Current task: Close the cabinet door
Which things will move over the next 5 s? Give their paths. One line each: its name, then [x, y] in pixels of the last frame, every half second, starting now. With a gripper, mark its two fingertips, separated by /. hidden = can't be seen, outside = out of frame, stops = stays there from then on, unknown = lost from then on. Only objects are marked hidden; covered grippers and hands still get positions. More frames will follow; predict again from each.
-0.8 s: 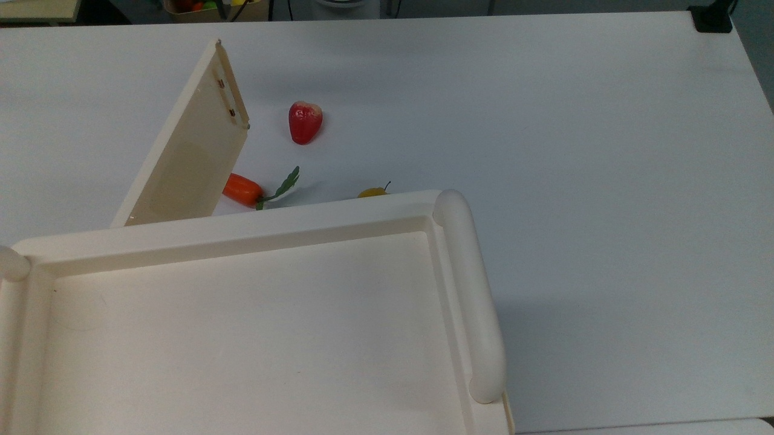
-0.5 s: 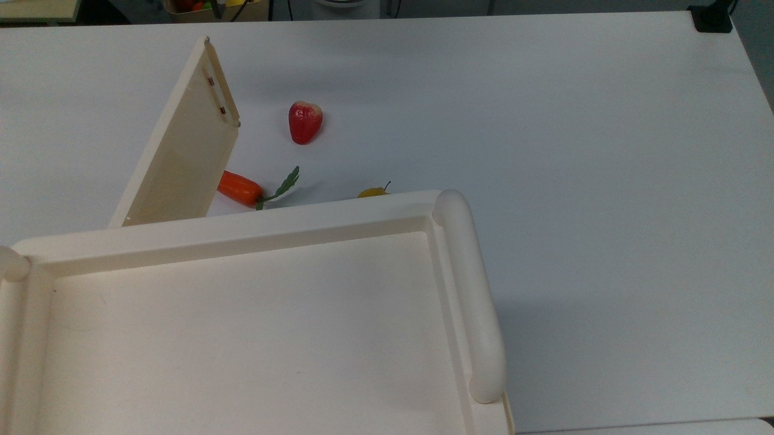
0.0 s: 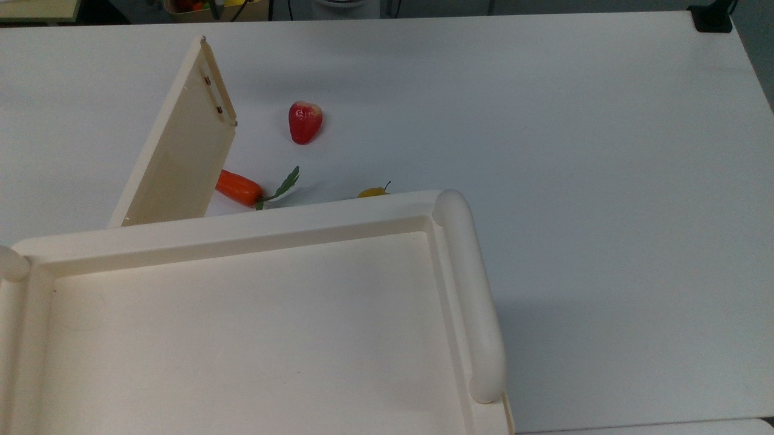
cream cabinet door: [180, 166] [179, 166] [177, 165] [176, 164] [175, 164] [183, 167] [206, 176] [238, 199] [259, 219] hidden hidden
gripper: [156, 2]/[217, 15] [176, 14]/[191, 13] [156, 26]/[156, 26] [120, 39]/[120, 39] [120, 89]/[121, 89] [169, 136]/[170, 136] [217, 153]/[218, 152] [278, 190]/[279, 190] [320, 235]/[320, 235] [316, 255]/[317, 255] [320, 272]/[321, 272]

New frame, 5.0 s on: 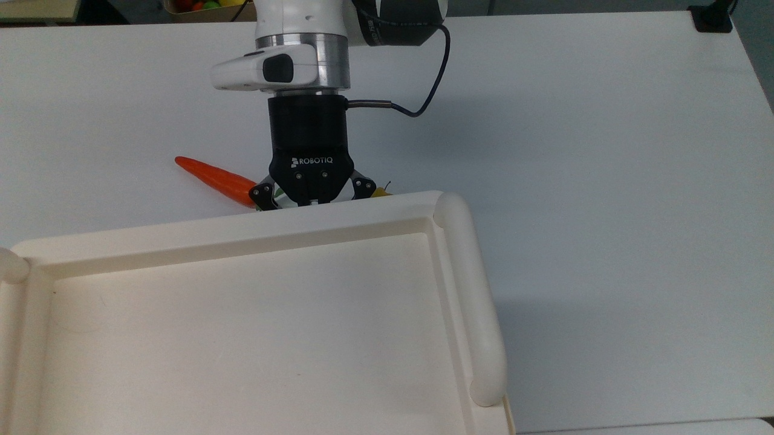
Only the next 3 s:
gripper: [320, 272]/[321, 272] [320, 273]/[321, 273] [328, 243]/[329, 243] [288, 122]/[296, 121] [256, 61]/[287, 58] outside outside

